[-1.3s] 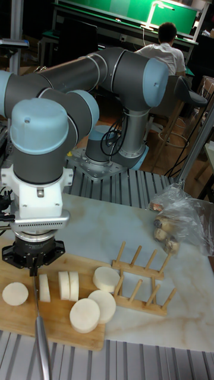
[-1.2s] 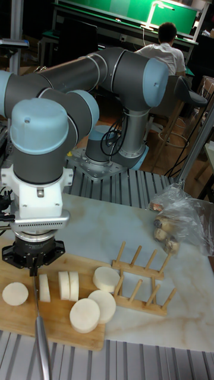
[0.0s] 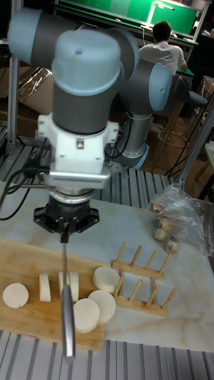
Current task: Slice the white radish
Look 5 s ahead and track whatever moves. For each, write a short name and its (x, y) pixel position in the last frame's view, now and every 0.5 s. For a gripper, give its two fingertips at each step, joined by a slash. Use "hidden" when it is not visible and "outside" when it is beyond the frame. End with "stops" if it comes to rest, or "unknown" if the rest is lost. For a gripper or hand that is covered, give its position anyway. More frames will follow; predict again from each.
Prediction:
steel cleaver knife: (67, 301) (105, 291) (128, 284) (141, 279) (141, 277) (141, 275) (139, 276) (136, 280) (132, 285) (130, 286) (130, 286)
black two-finger gripper: (63, 242)/(66, 243) (101, 236)/(105, 236) (126, 234)/(129, 234) (140, 235)/(143, 236) (140, 235)/(143, 236) (140, 235)/(143, 236) (139, 237)/(142, 238) (135, 243)/(139, 243) (132, 248)/(135, 248) (131, 249)/(134, 250) (130, 250)/(134, 251)

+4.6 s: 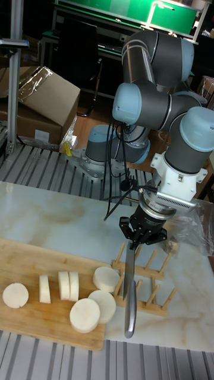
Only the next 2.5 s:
black two-finger gripper: (131, 249)/(134, 250) (130, 251)/(134, 252) (129, 252)/(134, 253) (128, 253)/(134, 255) (132, 247)/(138, 249) (118, 245)/(125, 247)

